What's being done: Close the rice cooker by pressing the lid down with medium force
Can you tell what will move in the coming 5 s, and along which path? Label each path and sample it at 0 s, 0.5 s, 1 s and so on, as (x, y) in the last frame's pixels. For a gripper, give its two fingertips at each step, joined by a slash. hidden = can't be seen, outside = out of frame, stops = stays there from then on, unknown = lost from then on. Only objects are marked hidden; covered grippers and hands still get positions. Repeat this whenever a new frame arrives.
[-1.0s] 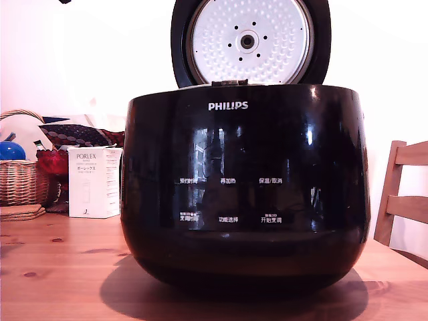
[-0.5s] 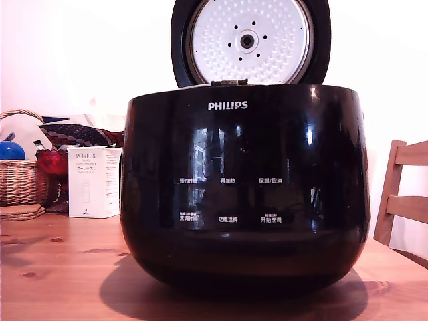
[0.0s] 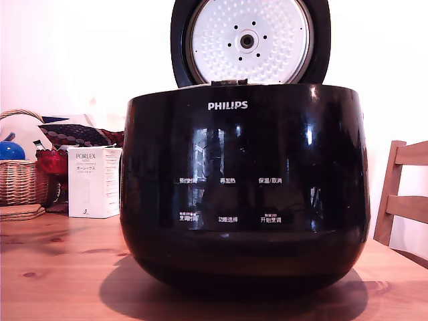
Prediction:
black rice cooker lid: (250, 37) (250, 37) (250, 37) (249, 36) (249, 34) (245, 38) (245, 38) (245, 40) (245, 44) (245, 55) (245, 61)
black robot gripper: outside outside outside outside (205, 27)/(214, 23) (207, 8)/(217, 4) (207, 9)/(217, 5) (206, 11)/(216, 7) (206, 24)/(215, 20) (209, 43)/(218, 39) (207, 51)/(216, 46)

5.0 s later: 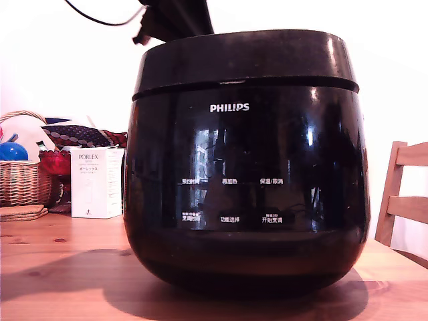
black rice cooker lid: (245, 61) (246, 60) (247, 51) (247, 49) (247, 54) (247, 61) stops
black robot gripper: (207, 51)/(216, 46) (177, 56)/(186, 49) (164, 35)/(171, 28) (163, 29)/(169, 23) (175, 27)/(179, 22) (183, 42)/(189, 37) (191, 39)/(195, 32) (194, 39)/(198, 32) (197, 45)/(200, 38) (199, 46)/(203, 40) outside

